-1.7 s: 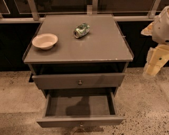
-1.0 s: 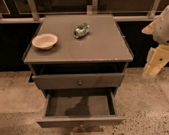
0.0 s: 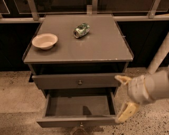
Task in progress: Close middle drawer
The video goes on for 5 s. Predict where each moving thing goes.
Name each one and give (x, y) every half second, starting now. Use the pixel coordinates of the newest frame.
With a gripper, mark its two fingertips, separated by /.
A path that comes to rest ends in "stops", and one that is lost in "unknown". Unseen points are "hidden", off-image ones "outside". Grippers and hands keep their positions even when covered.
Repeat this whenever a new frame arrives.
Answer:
gripper: (115, 77)/(117, 122) (100, 90)/(100, 130) (94, 96)/(93, 131) (92, 101)/(90, 125) (90, 108)/(90, 118) (90, 112)/(90, 114) (93, 113)/(93, 115) (94, 116)/(94, 118) (94, 119)/(94, 120) (93, 121)/(93, 123) (90, 123)/(90, 125)

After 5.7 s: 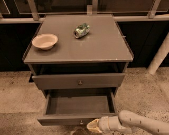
gray drawer with brass knob: (80, 107) (80, 105) (80, 103) (80, 102) (80, 102) (80, 100) (80, 97) (80, 95) (80, 93) (80, 92) (80, 92)
gripper: (87, 126)/(87, 127) (87, 122)/(87, 124) (87, 119)/(87, 120) (87, 116)/(87, 117) (87, 115)/(87, 117) (89, 111)/(89, 113) (92, 107)/(91, 109) (94, 104)/(94, 105) (95, 102)/(95, 103) (96, 99)/(96, 101) (96, 99)/(96, 100)

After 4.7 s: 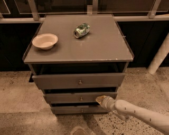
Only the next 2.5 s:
gripper: (96, 99)/(96, 100) (98, 99)/(98, 100) (105, 99)/(104, 100) (104, 99)/(103, 100) (104, 98)/(100, 105) (107, 98)/(99, 111)

